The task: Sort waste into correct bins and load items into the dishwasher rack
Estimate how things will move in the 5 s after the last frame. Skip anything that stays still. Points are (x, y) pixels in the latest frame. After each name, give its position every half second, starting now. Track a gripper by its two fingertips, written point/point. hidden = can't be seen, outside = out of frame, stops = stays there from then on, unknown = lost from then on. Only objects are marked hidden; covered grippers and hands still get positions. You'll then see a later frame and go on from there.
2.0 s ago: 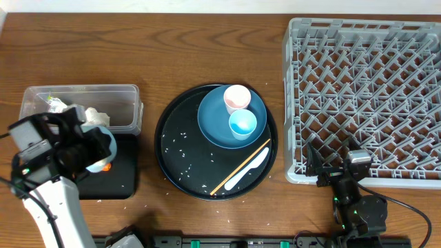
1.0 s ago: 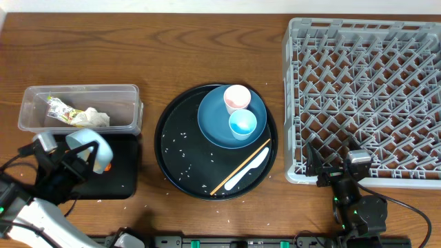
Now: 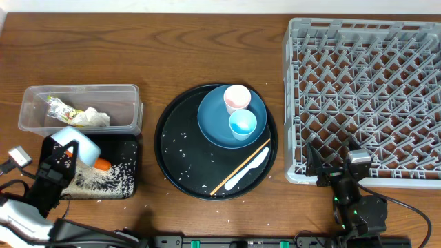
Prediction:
light blue bowl: (76, 145) (76, 146) (74, 145) (74, 145) (71, 145) (70, 145) (69, 145) (75, 150) (84, 154) (79, 151) (76, 149)

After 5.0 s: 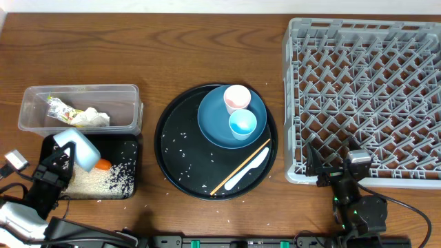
light blue bowl: (76, 149) (81, 147) (118, 146) (155, 146) (179, 148) (184, 154) (187, 159) stops
robot's left gripper: (71, 143)/(71, 143) (77, 140)/(77, 140) (127, 116)/(127, 116) (185, 137)/(186, 137) (201, 147)/(202, 148) (188, 145)/(218, 153) (184, 129)/(218, 139) (203, 103)/(233, 109) (222, 95)/(243, 93) (227, 100)/(231, 99) (226, 103)/(229, 102)

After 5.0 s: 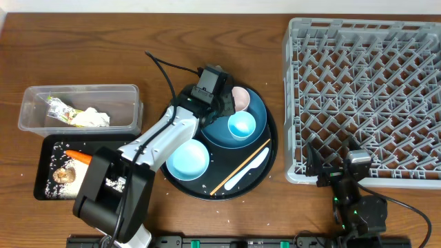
pink cup: (236, 101) (229, 92) (219, 81) (227, 93) (231, 100) (231, 99) (231, 98) stops
robot's left gripper: (226, 103)/(229, 102) (225, 99)/(226, 99) (203, 78)/(204, 78) (212, 93)/(212, 93) (219, 98)/(219, 98) (218, 95)/(218, 95) stops
robot's right gripper: (310, 143)/(346, 139) (310, 143)/(346, 139) (310, 143)/(346, 139) (310, 143)/(346, 139) (292, 156)/(318, 137) (278, 141)/(287, 114) (264, 110)/(267, 97) (253, 112)/(255, 98) (242, 118)/(242, 100) (240, 111)/(242, 96) (236, 105)/(239, 95)

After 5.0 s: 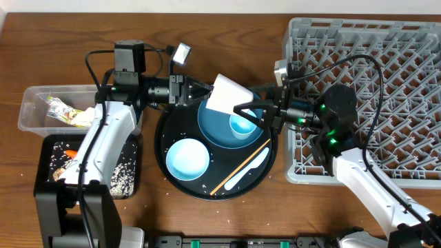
pink cup: (229, 95) (229, 95) (267, 74) (303, 48) (333, 56) (325, 98) (320, 123) (319, 134) (314, 137) (310, 138) (307, 138)
robot's left gripper: (218, 92)/(218, 92) (218, 99)/(218, 99) (186, 86)/(187, 86) (171, 95)/(185, 82) (155, 97)/(175, 83) stops
robot's right gripper: (236, 105)/(239, 95) (238, 101)/(240, 90) (280, 78)/(281, 71) (318, 47)/(318, 47) (341, 57)/(353, 63) (329, 94)/(346, 97) (316, 112)/(332, 113) (314, 124)/(330, 125) (311, 130)/(327, 131) (314, 120)/(332, 121) (304, 124)/(323, 124)

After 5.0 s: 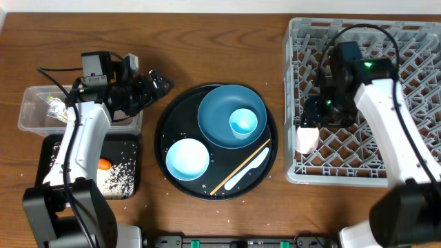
light blue cup: (243, 124) (243, 124) (243, 124) (243, 124) (244, 122) (236, 107) (222, 83) (220, 87) (221, 85) stops
robot's left gripper: (152, 97)/(174, 84) (151, 86)/(172, 73) (207, 118)/(235, 113) (219, 128)/(249, 127) (231, 122)/(241, 121) (231, 116)/(231, 116) (203, 78)/(203, 78) (206, 86)/(206, 86) (206, 80)/(206, 80) stops
robot's right gripper: (304, 124)/(323, 124) (313, 132)/(334, 132) (313, 133)/(335, 132) (313, 134)/(335, 134) (313, 136)/(335, 135) (307, 132)/(327, 130) (273, 117)/(281, 104) (270, 109)/(269, 87) (255, 102)/(249, 80) (243, 105)/(235, 81) (236, 102)/(227, 78)

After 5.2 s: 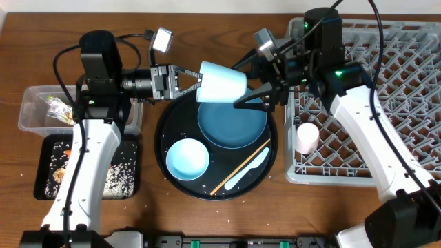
light blue cup: (222, 83) (219, 82) (217, 80) (213, 79) (255, 55) (340, 82) (401, 113) (419, 130) (419, 136) (415, 138) (411, 141)
robot's left gripper: (207, 80)/(207, 80) (206, 80)/(206, 81) (206, 80)/(206, 81) (205, 80)/(204, 81) (178, 69)/(178, 70) (178, 70)/(178, 71) (179, 75)/(179, 76) stops
robot's right gripper: (234, 102)/(225, 78) (231, 96)/(226, 80) (230, 90)/(225, 73) (227, 89)/(221, 73) (266, 60)/(264, 56) (343, 88)/(355, 98) (414, 114)/(431, 126) (420, 123)/(436, 136) (426, 128)/(440, 142) (415, 131)/(428, 145) (412, 134)/(425, 147)

